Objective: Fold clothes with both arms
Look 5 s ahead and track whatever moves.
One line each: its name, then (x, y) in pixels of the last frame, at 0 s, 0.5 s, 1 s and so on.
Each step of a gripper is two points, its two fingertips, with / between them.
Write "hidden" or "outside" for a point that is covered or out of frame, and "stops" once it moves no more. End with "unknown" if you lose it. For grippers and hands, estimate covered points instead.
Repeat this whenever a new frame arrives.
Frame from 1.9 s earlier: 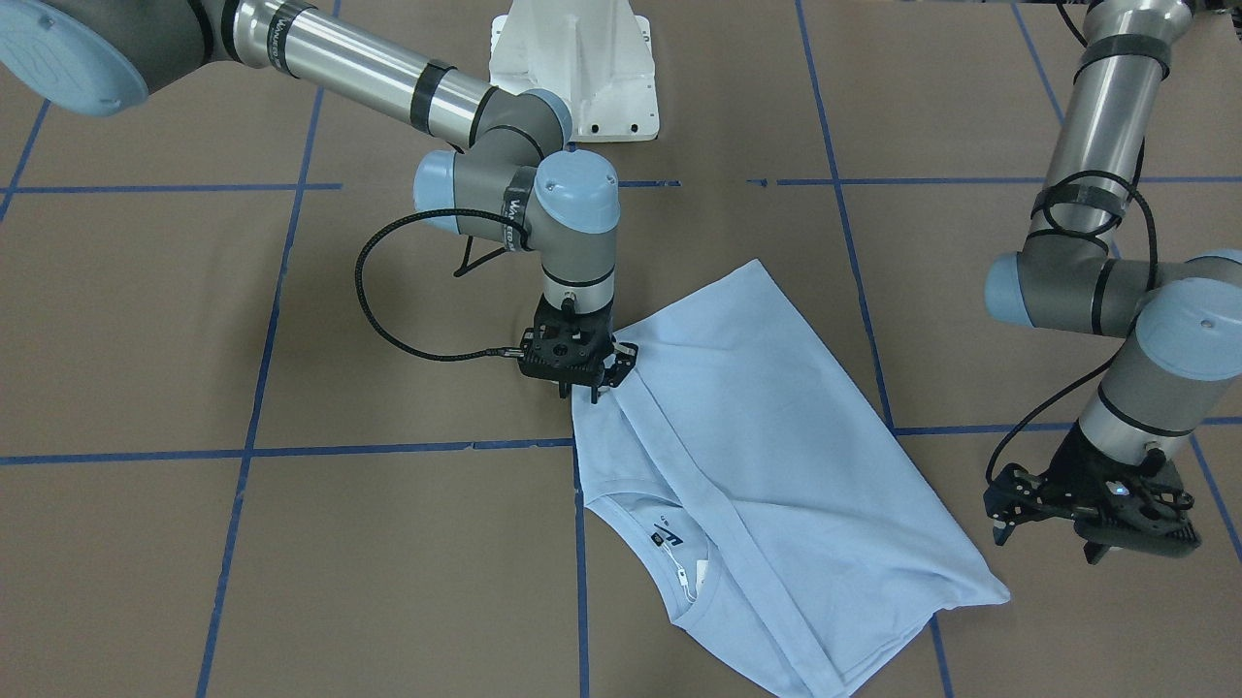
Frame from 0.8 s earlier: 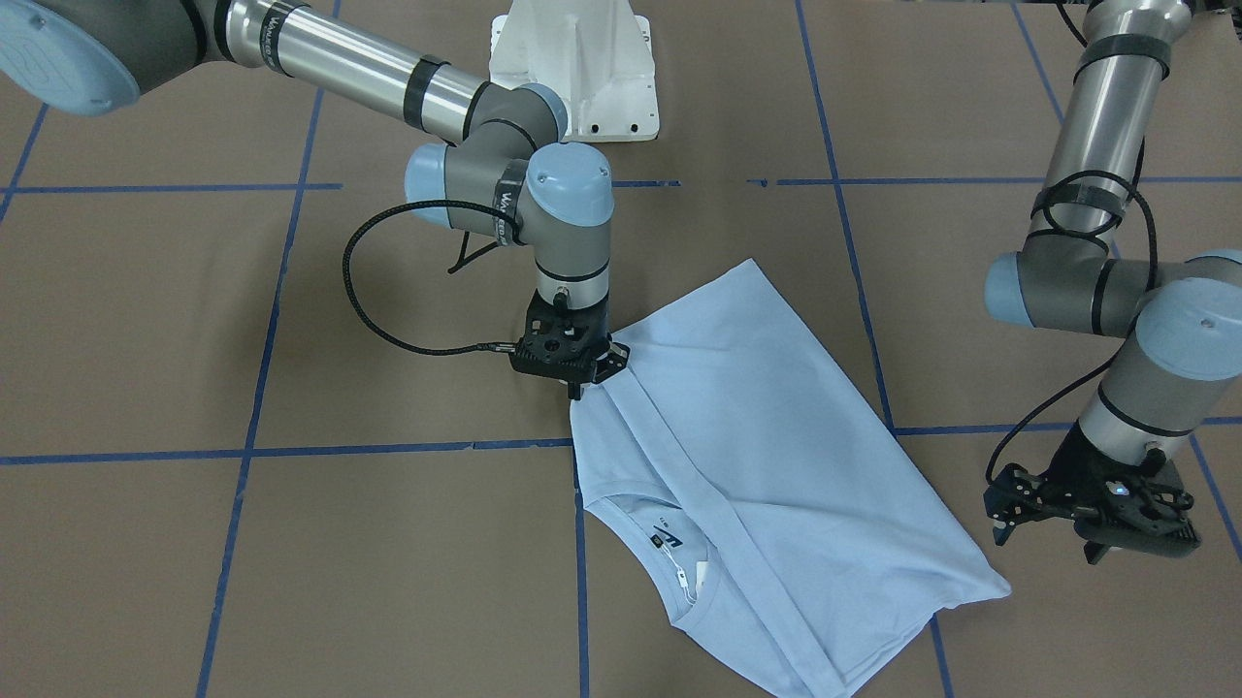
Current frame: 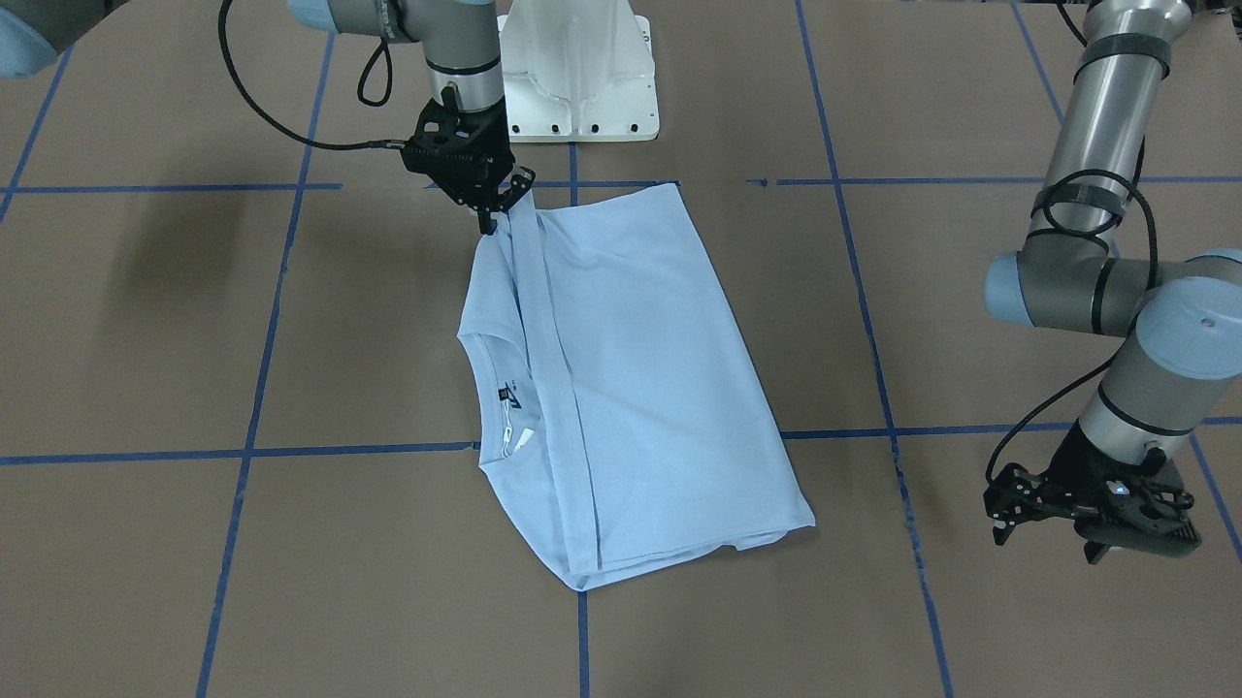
light blue T-shirt: (625, 388) (612, 372) (611, 370) (611, 370) (611, 370) (611, 370) (611, 370) (610, 369) (606, 366) (597, 358) (592, 353)
robot's left gripper: (1084, 557)/(999, 539) (1082, 558)/(996, 539) (1060, 510)/(980, 491) (1012, 423)/(941, 404) (1009, 418)/(938, 400) (1009, 418)/(939, 400) (1008, 418)/(937, 399) (1004, 417)/(934, 398) stops
robot's right gripper: (489, 235)/(488, 235) (498, 198)/(495, 198) (526, 205)/(471, 201) (538, 205)/(477, 209) (533, 195)/(498, 204) (534, 188)/(504, 197) (519, 195)/(519, 195) (513, 198)/(513, 198) (466, 201)/(466, 201) (462, 190)/(454, 191) (499, 198)/(450, 204)

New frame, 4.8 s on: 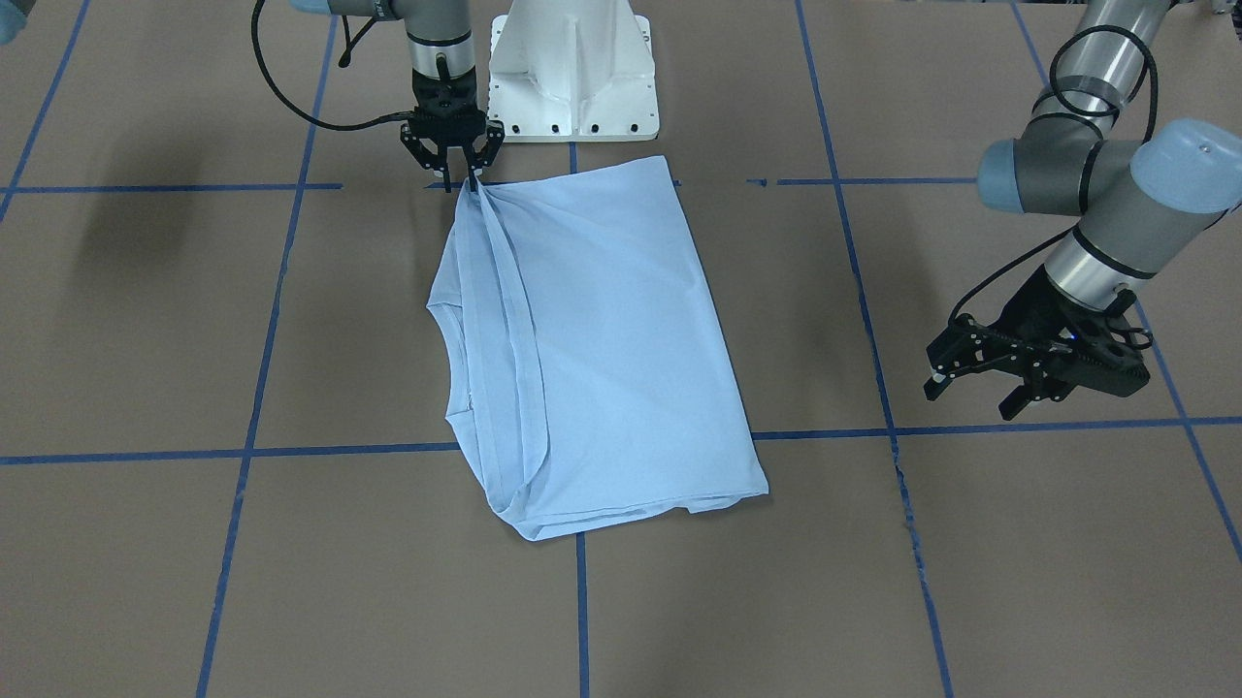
robot's right gripper: (485, 193)/(450, 197) (510, 206)/(452, 214) (497, 216)/(475, 219) (488, 216)/(488, 216) (486, 215)/(486, 216) (479, 207)/(472, 208) (508, 204)/(451, 207) (519, 251)/(455, 256) (514, 271)/(450, 278) (508, 272)/(445, 279) (475, 288)/(409, 295)

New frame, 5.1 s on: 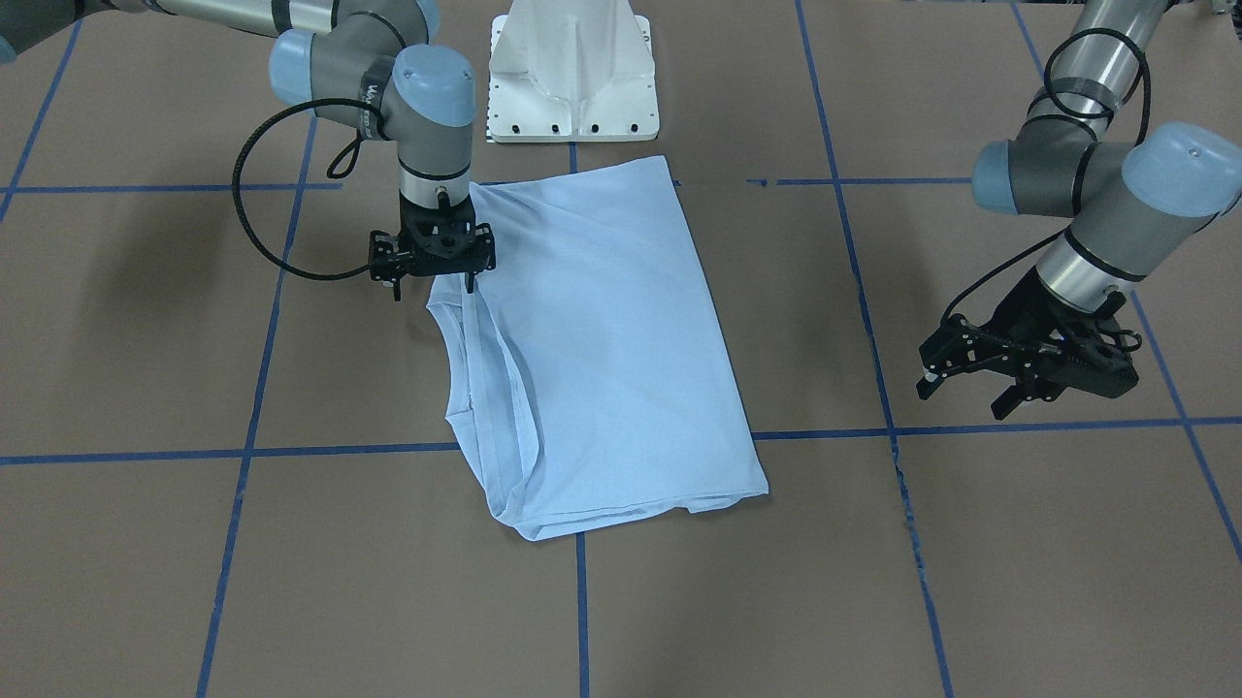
robot's left gripper: (990, 415)/(921, 395) (990, 415)/(921, 395) (990, 415)/(920, 395) (988, 415)/(919, 395) (988, 415)/(918, 395) (987, 415)/(917, 395) (941, 387)/(876, 369) (830, 268)/(774, 251) (734, 197)/(688, 190) (704, 181)/(666, 179) (690, 181)/(652, 182)
robot's right gripper: (469, 290)/(403, 297) (461, 296)/(393, 303) (527, 356)/(458, 362) (531, 389)/(462, 395) (512, 394)/(442, 399) (456, 411)/(383, 418) (452, 387)/(378, 396) (461, 306)/(398, 310) (477, 231)/(423, 233) (481, 217)/(430, 221) (483, 216)/(431, 221)

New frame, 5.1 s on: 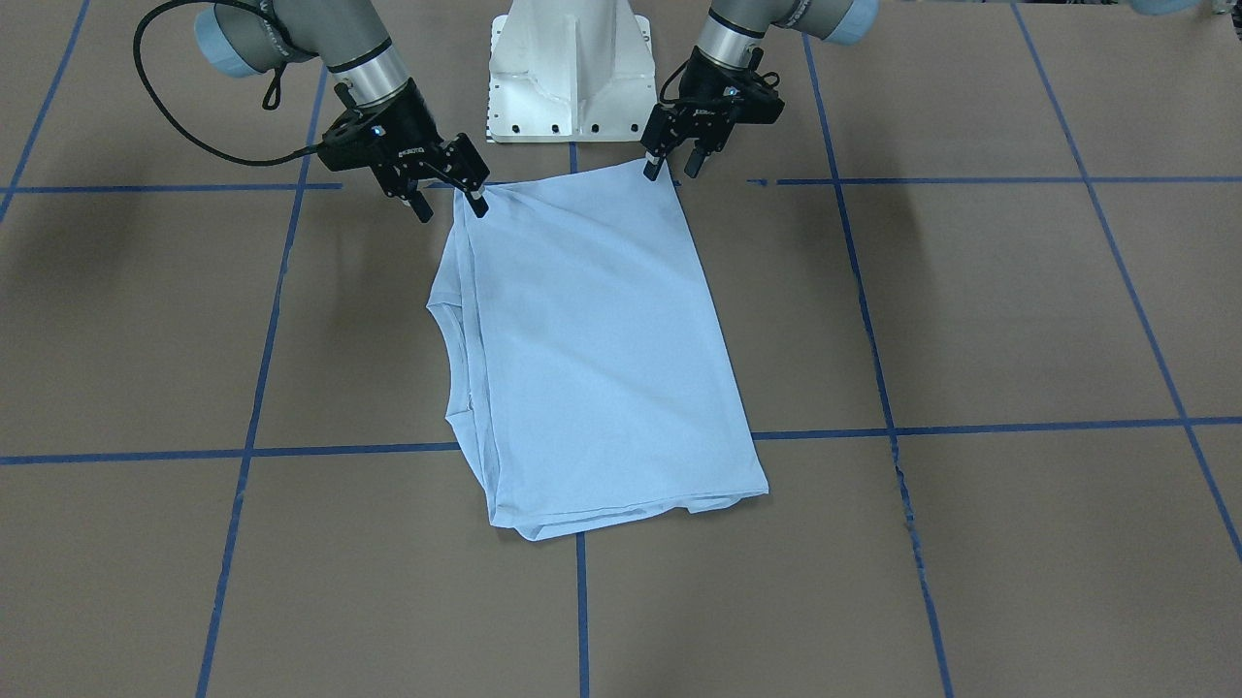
robot's left gripper: (688, 179)/(649, 181) (677, 173)/(641, 175) (666, 172)/(631, 173) (666, 172)/(631, 174) (664, 173)/(632, 175) (654, 176)/(637, 177) (641, 173)/(640, 173) stops
robot's right gripper: (483, 216)/(431, 221) (483, 216)/(432, 221) (483, 217)/(432, 221) (483, 216)/(432, 221) (484, 216)/(433, 221) (486, 215)/(436, 220) (488, 214)/(448, 212) (506, 208)/(464, 198) (510, 202)/(468, 189) stops

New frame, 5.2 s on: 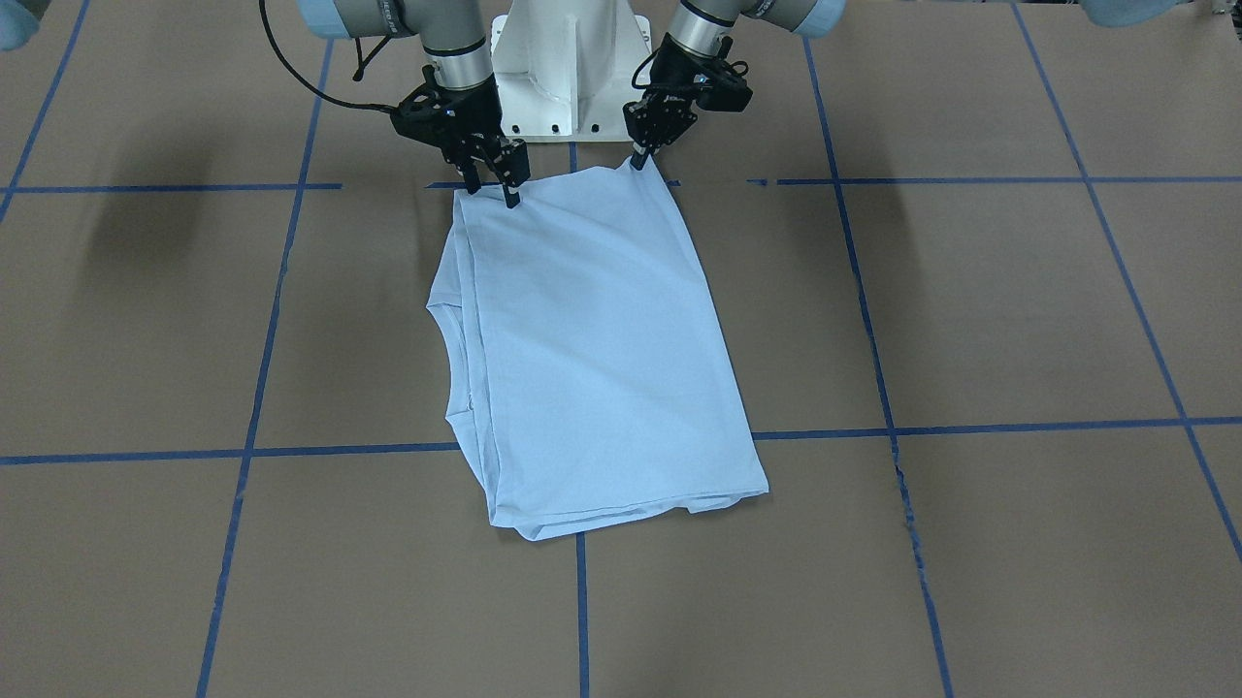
robot's right gripper: (513, 206)/(477, 193) (516, 212)/(481, 199) (514, 213)/(496, 206) (501, 212)/(499, 211) (502, 211)/(461, 197) (497, 221)/(447, 204) (491, 228)/(446, 212) (489, 230)/(446, 214) (487, 230)/(449, 216) (485, 230)/(452, 217) (478, 228)/(466, 223)

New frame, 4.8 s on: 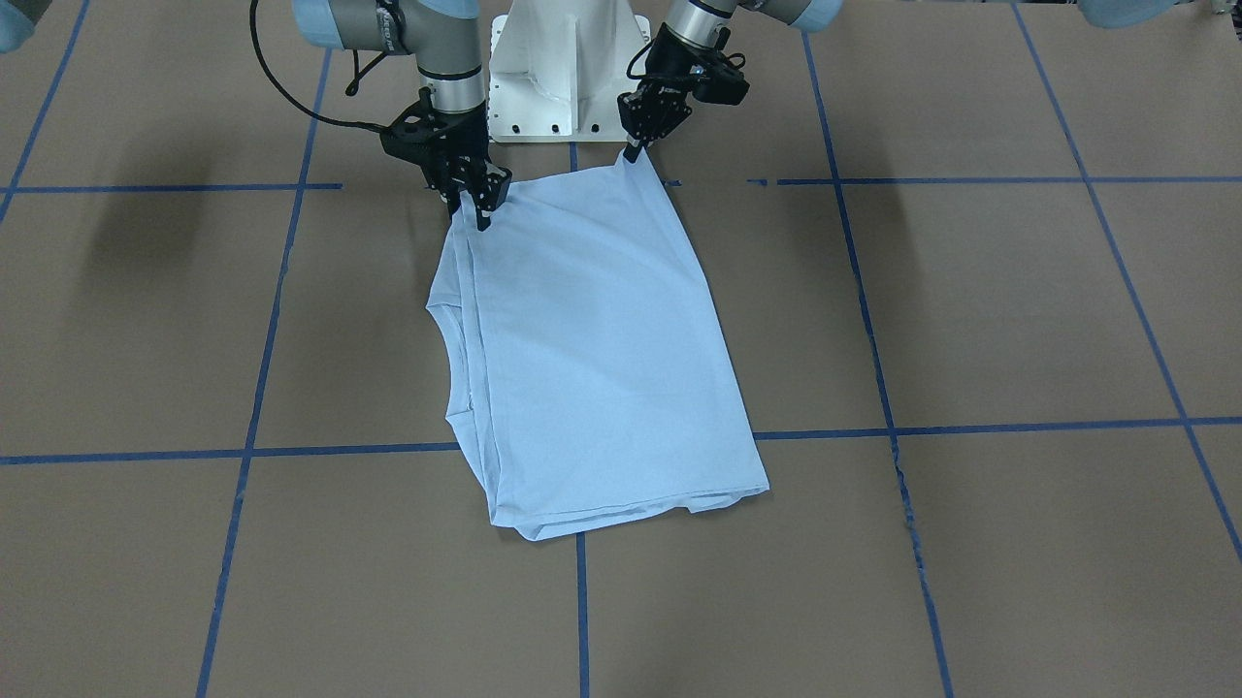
light blue T-shirt: (592, 353) (592, 353) (594, 334) (596, 314) (598, 293) (601, 308) (604, 327) (607, 343) stops
robot's left gripper: (630, 163)/(628, 163) (629, 163)/(628, 163) (624, 131)/(623, 131) (639, 54)/(637, 54) (664, 111)/(662, 110) (698, 232)/(696, 232) (722, 307)/(721, 307) (728, 346)/(726, 347) (734, 352)/(725, 352) (779, 348)/(716, 346) (787, 350)/(721, 346)
robot's right gripper: (486, 229)/(456, 218) (474, 227)/(472, 226) (483, 203)/(481, 202) (471, 138)/(468, 137) (488, 189)/(486, 188) (508, 307)/(505, 306) (519, 359)/(517, 358) (520, 380)/(517, 378) (532, 399)/(521, 394) (576, 381)/(517, 365) (591, 332)/(525, 330)

